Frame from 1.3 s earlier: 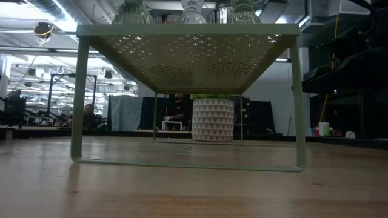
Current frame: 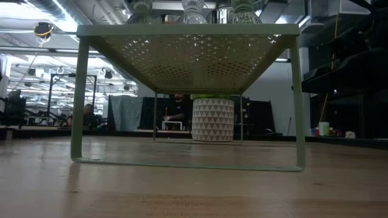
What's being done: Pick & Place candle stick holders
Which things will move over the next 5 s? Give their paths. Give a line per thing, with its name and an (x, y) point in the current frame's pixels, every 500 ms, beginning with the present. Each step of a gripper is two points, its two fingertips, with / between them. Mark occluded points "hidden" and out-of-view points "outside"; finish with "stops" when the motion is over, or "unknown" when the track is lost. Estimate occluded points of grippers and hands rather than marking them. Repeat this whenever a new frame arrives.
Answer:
robot's left gripper: (139, 2)/(134, 2) (142, 3)/(132, 1) outside outside outside outside (94, 10)/(92, 9) (94, 22)/(93, 22) (95, 43)/(94, 43) stops

